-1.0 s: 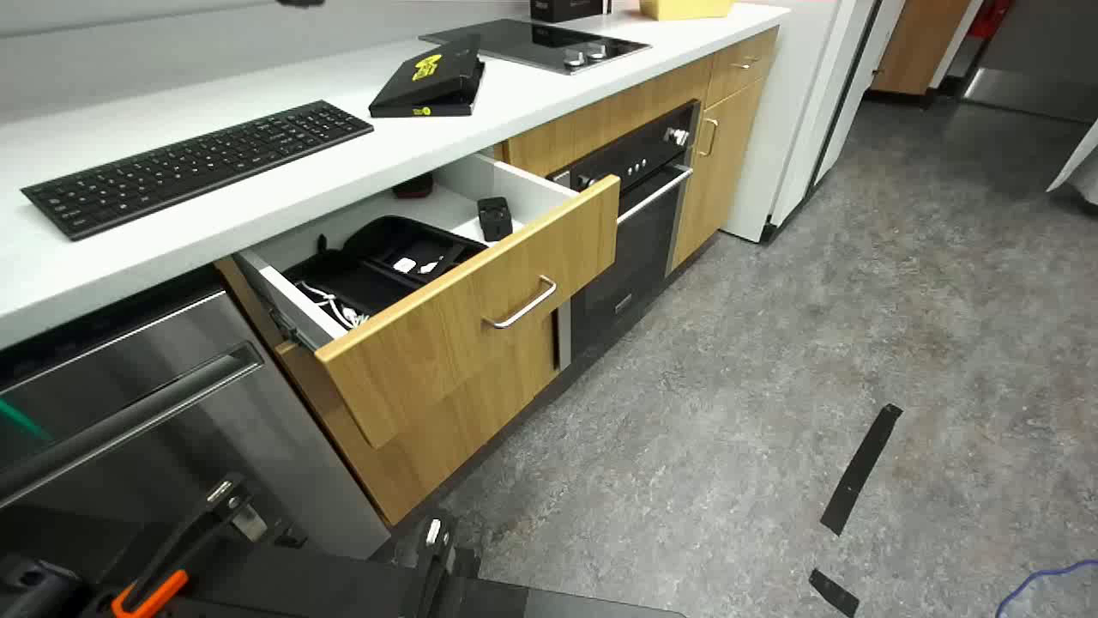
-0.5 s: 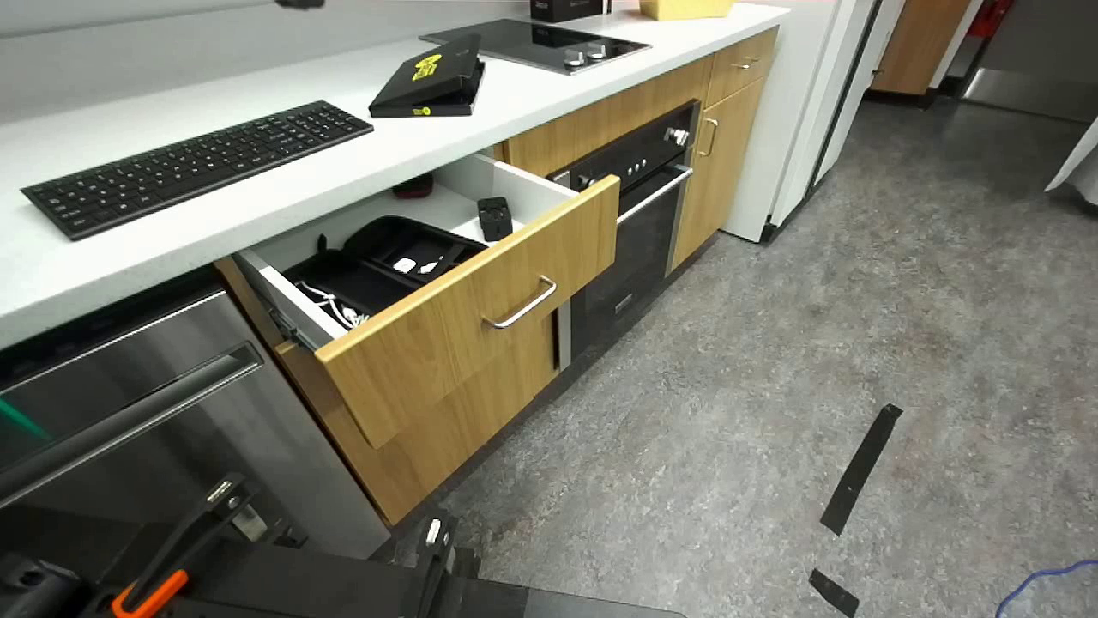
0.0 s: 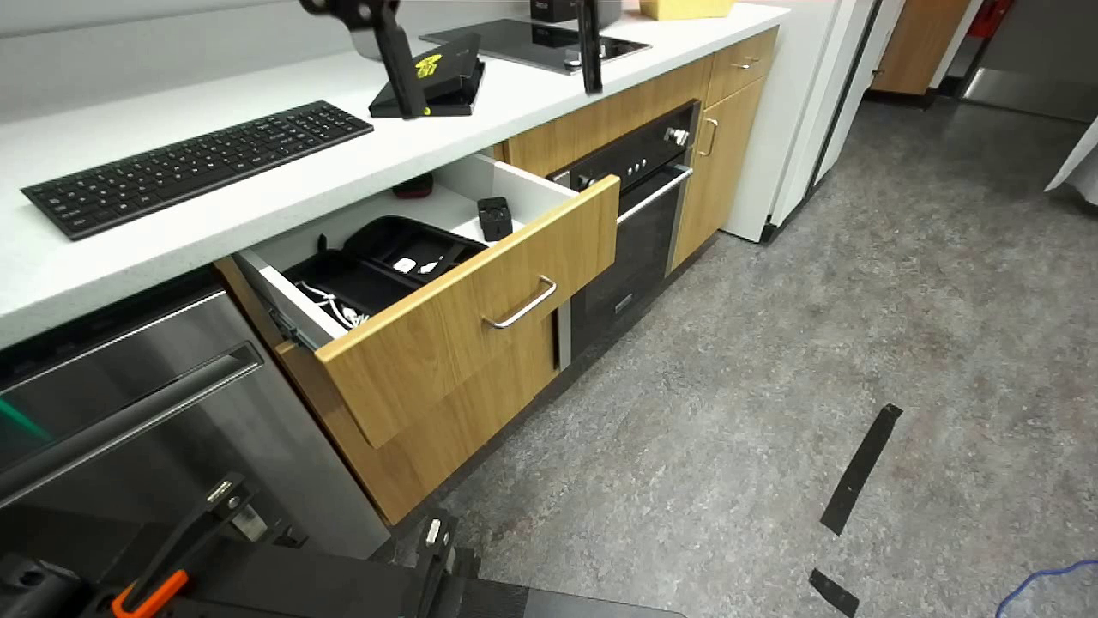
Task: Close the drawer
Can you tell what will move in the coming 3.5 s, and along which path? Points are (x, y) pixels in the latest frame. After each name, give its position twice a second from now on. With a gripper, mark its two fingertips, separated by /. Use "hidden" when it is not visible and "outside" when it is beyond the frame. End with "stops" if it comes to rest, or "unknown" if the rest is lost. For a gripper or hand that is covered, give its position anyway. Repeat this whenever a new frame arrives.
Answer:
wooden drawer with metal handle: (436, 283) (436, 283) (436, 283) (436, 283) (435, 283) (424, 276) (382, 252) (350, 237)
gripper: (592, 89)/(426, 113) (595, 184)/(474, 199) (595, 183)/(480, 196) (625, 259)/(547, 254) (652, 297)/(591, 290) (626, 298)/(573, 290) (544, 282)/(495, 271) (496, 259)/(449, 250)

